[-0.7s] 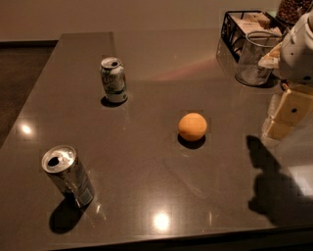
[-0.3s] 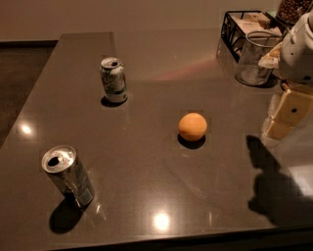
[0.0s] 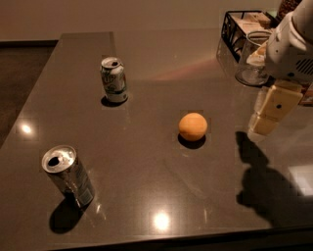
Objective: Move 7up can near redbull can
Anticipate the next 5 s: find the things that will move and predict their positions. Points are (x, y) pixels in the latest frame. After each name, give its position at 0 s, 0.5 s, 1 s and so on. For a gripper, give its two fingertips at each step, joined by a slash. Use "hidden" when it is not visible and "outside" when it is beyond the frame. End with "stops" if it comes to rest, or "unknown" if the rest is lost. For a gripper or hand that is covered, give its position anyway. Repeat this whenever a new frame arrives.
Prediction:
white and green 7up can: (114, 80) (114, 80) (114, 80) (114, 80) (114, 80) (114, 80) (114, 80) (112, 82) (115, 87) (119, 99) (116, 116)
robot gripper: (252, 137)/(247, 61) (219, 126)/(221, 59) (181, 110)/(194, 53) (147, 99)/(168, 49) (121, 94)/(145, 49) (101, 92)/(126, 50) (91, 89)/(115, 51) (95, 83)/(109, 60) (101, 86)/(111, 66) (105, 98)/(114, 76) (102, 118)/(110, 92)

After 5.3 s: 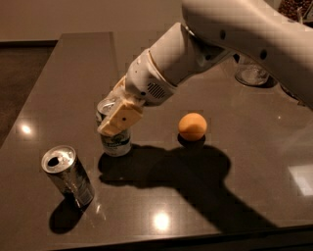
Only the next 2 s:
white and green 7up can: (114, 127) (111, 142) (108, 153) (108, 156) (108, 158)
robot gripper: (101, 131)/(107, 102) (98, 149)/(100, 114) (96, 162)/(96, 125) (99, 173)/(94, 124) (102, 184)/(92, 122)

